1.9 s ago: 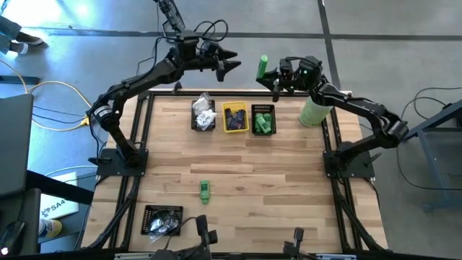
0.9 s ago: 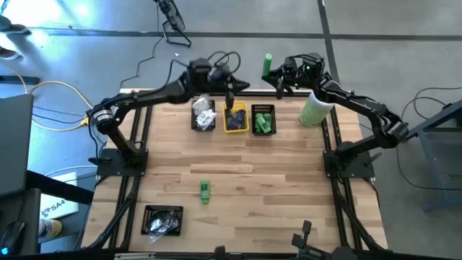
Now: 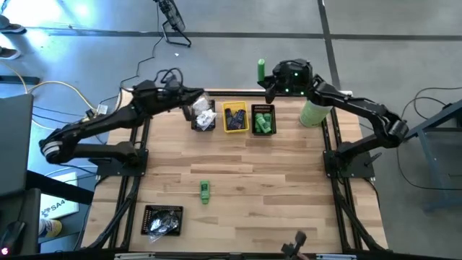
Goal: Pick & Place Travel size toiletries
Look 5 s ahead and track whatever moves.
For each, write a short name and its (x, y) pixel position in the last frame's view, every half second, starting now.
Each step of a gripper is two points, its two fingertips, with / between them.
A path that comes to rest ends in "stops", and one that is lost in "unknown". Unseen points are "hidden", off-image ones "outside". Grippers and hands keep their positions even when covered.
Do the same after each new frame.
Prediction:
small green toiletry bottle: (261, 71) (263, 93) (261, 110) (263, 114) stops
robot's left gripper: (204, 90)/(205, 90) (200, 92)/(200, 92) (201, 93)/(201, 93) (201, 94)/(201, 94) (201, 94)/(201, 95) (201, 94)/(201, 95) (204, 109)/(205, 109) (206, 132)/(206, 132) (205, 156)/(205, 156) (204, 177)/(204, 177) (202, 183)/(205, 183)
robot's right gripper: (258, 81)/(260, 79) (263, 104)/(265, 102) (264, 121)/(267, 119) (265, 124)/(269, 121) (262, 108)/(265, 104) (260, 83)/(260, 82) (265, 69)/(265, 69) (271, 56)/(271, 56) stops

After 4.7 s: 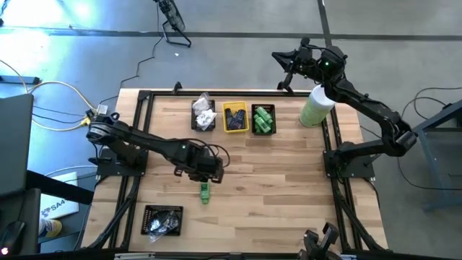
small green toiletry bottle: (204, 191) (204, 191) (204, 191) (204, 192) (204, 193) (204, 193) (204, 193) (204, 192) (206, 190) (209, 188) (212, 173)
robot's left gripper: (205, 179)/(205, 179) (196, 184)/(205, 185) (198, 181)/(213, 183) (200, 188)/(214, 190) (201, 186)/(214, 188) (200, 186)/(213, 190) (201, 185)/(211, 190) (202, 183)/(210, 187) (203, 183)/(210, 186) (208, 181)/(215, 184) (206, 170)/(213, 173)

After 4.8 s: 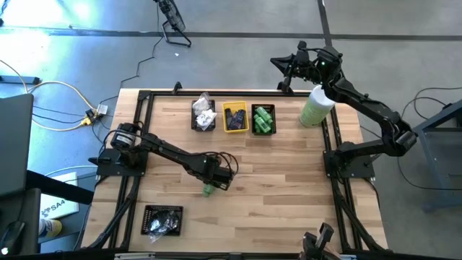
small green toiletry bottle: (210, 186) (214, 153) (217, 120) (222, 93) (226, 86) (228, 81) (229, 83) (229, 85) (232, 89) stops
robot's left gripper: (209, 176)/(216, 180) (206, 155)/(213, 159) (213, 120)/(219, 124) (225, 80)/(230, 85) (229, 67)/(232, 74) (231, 72)/(233, 80) (232, 74)/(233, 83) (232, 75)/(233, 84) (238, 83)/(239, 92) stops
robot's right gripper: (271, 60)/(271, 60) (271, 64)/(271, 64) (272, 66)/(272, 66) (271, 69)/(271, 69) (259, 83)/(259, 83) (245, 89)/(245, 89) (239, 97)/(241, 89) (231, 102)/(232, 93) (230, 103)/(231, 94) (230, 103)/(230, 97) (230, 102)/(230, 98)

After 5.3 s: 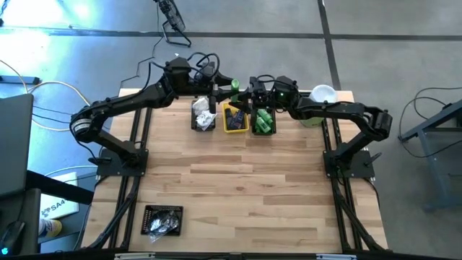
small green toiletry bottle: (235, 91) (237, 88) (245, 84) (253, 94) (258, 107) (259, 115) stops
robot's left gripper: (238, 82)/(239, 90) (234, 75)/(236, 88) (224, 64)/(227, 77) (224, 66)/(227, 79) (224, 66)/(227, 79) (224, 68)/(227, 81) (224, 68)/(227, 81) (224, 68)/(227, 81) (224, 71)/(227, 83) (225, 75)/(226, 82) (225, 78)/(226, 81)
robot's right gripper: (230, 102)/(230, 98) (231, 100)/(231, 97) (242, 94)/(244, 91) (251, 104)/(253, 102) (259, 120)/(262, 118) (263, 127)/(266, 125) (262, 125)/(268, 122) (256, 107)/(258, 105) (248, 96)/(248, 96) (247, 92)/(247, 92) (252, 88)/(252, 88)

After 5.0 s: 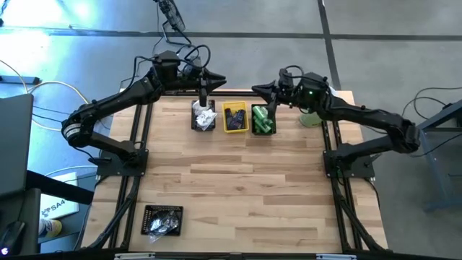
robot's left gripper: (225, 78)/(226, 81) (228, 87)/(228, 87) (232, 98)/(232, 98) (231, 102)/(231, 102) (234, 123)/(234, 123) (219, 131)/(219, 131) (217, 133)/(217, 133) (196, 137)/(196, 137) (181, 139)/(181, 139) (173, 140)/(173, 140) (166, 141)/(166, 141)
robot's right gripper: (252, 88)/(252, 88) (251, 95)/(251, 95) (258, 97)/(258, 97) (257, 98)/(257, 98) (264, 115)/(264, 115) (281, 109)/(281, 109) (294, 111)/(294, 111) (307, 112)/(307, 112) (311, 115)/(311, 115) (317, 116)/(317, 116) (329, 118)/(329, 118)

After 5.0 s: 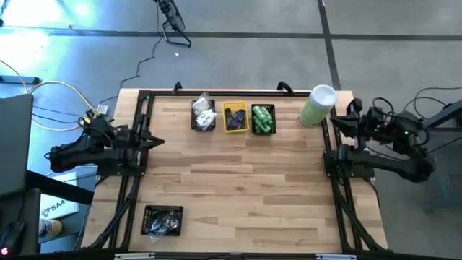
robot's left gripper: (166, 141)/(166, 141) (174, 143)/(174, 143) (183, 147)/(183, 147) stops
robot's right gripper: (329, 118)/(329, 118) (330, 119)/(330, 119) (330, 118)/(330, 118) (331, 116)/(331, 115) (325, 118)/(325, 118) (303, 124)/(303, 124) (295, 130)/(295, 130) (291, 133)/(291, 132) stops

